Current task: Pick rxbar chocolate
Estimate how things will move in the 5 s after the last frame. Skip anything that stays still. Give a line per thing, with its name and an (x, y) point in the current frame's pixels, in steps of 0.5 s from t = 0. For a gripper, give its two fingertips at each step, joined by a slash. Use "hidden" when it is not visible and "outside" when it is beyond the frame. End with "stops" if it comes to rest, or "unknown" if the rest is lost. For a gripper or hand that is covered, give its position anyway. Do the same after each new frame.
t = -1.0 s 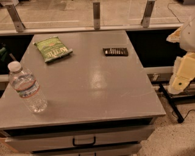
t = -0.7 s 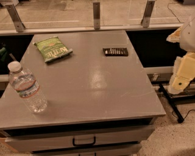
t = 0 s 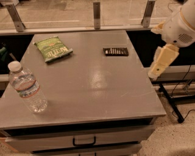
black chocolate RXBAR: (115, 52) (115, 52) (115, 52) (115, 52) (113, 53) (111, 56) (108, 61) stops
robot gripper: (151, 76)/(152, 30) (131, 64)/(136, 27) (117, 58)/(124, 29) (115, 60)/(122, 37) (113, 58)/(118, 44) (111, 55)/(112, 50) (108, 55)/(107, 53) (106, 55)/(105, 53) (105, 56)/(104, 53) (105, 64)/(107, 42) (107, 70)/(109, 41)

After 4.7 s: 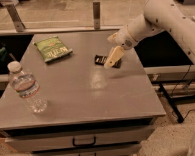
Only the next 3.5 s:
black chocolate RXBAR: (108, 61) (108, 61) (107, 62) (107, 63) (106, 63) (105, 62) (104, 52) (101, 37)
robot gripper: (106, 67)/(108, 39) (107, 71)/(110, 42) (106, 70)/(109, 48) (105, 67)/(106, 55) (103, 66)/(104, 57) (103, 65)/(104, 56) (101, 55)/(102, 45) (99, 41)/(100, 30)

